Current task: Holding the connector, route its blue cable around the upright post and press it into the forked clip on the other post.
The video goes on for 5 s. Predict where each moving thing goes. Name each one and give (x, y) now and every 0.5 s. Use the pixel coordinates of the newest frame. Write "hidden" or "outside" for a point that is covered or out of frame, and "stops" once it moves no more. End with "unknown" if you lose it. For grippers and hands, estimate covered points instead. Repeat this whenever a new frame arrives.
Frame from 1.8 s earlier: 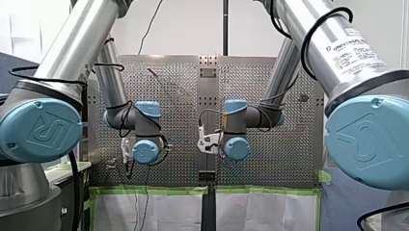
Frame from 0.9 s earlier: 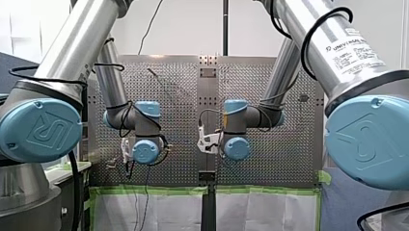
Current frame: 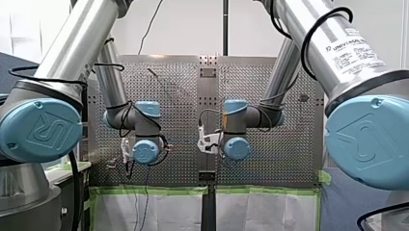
robot's left gripper: (161, 141) (161, 141) (161, 141) (161, 141) (161, 141) (161, 141) (161, 141) (161, 141) (163, 142) (164, 150) (164, 150)
robot's right gripper: (219, 136) (219, 136) (219, 136) (219, 136) (219, 136) (219, 136) (219, 136) (219, 136) (218, 138) (214, 156) (214, 158)

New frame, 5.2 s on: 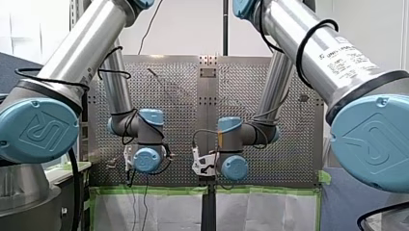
blue cable with connector: (147, 188) (150, 187) (149, 179) (150, 168) (149, 155) (142, 140) (130, 125) (136, 121) (129, 112) (126, 108) (126, 113)
robot's left gripper: (164, 150) (166, 148) (168, 136) (168, 118) (161, 103) (152, 88) (140, 65) (141, 60) (135, 50) (130, 48) (131, 57)
robot's right gripper: (214, 158) (212, 159) (205, 144) (207, 127) (210, 100) (212, 71) (210, 43) (201, 51) (200, 52) (201, 52) (201, 61)

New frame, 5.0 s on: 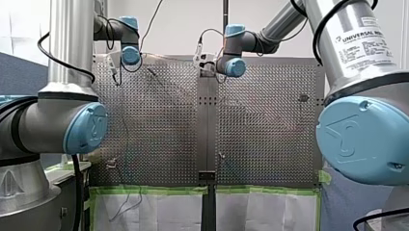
blue cable with connector: (126, 113) (128, 120) (130, 128) (133, 133) (135, 132) (137, 128) (140, 124) (143, 120) (146, 118) (150, 118) (155, 119)
robot's left gripper: (131, 57) (134, 74) (138, 79) (140, 80) (140, 80) (141, 83) (143, 87) stops
robot's right gripper: (201, 61) (202, 67) (201, 76) (199, 87) (200, 96) (207, 106) (214, 125) (219, 135) (228, 143) (235, 151) (244, 170)

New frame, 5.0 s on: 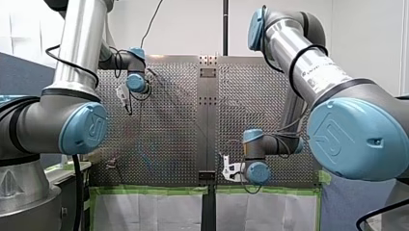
blue cable with connector: (155, 119) (158, 121) (160, 123) stops
robot's left gripper: (144, 88) (145, 89) (145, 89) (145, 89) (144, 89) (144, 89) (145, 89) (144, 89) (143, 91) (144, 94) (147, 99)
robot's right gripper: (244, 170) (253, 181) (255, 191) (257, 212) (259, 206) (257, 189) (252, 168) (251, 164) (252, 167) stops

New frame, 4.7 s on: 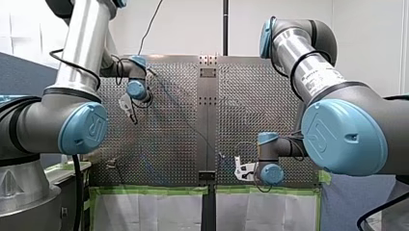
robot's left gripper: (147, 98) (145, 99) (145, 105) (143, 107) (143, 104) (145, 110) (144, 108) (135, 106) (128, 83) (122, 58) (127, 33)

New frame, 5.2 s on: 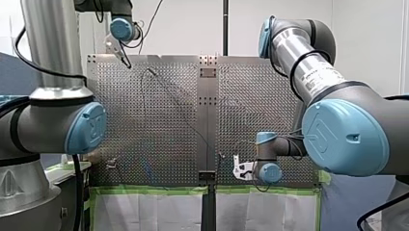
robot's left gripper: (134, 33) (143, 41) (143, 46) (144, 54) (143, 60) (138, 63) (136, 63) (136, 58) (143, 59) (155, 57) (155, 64)

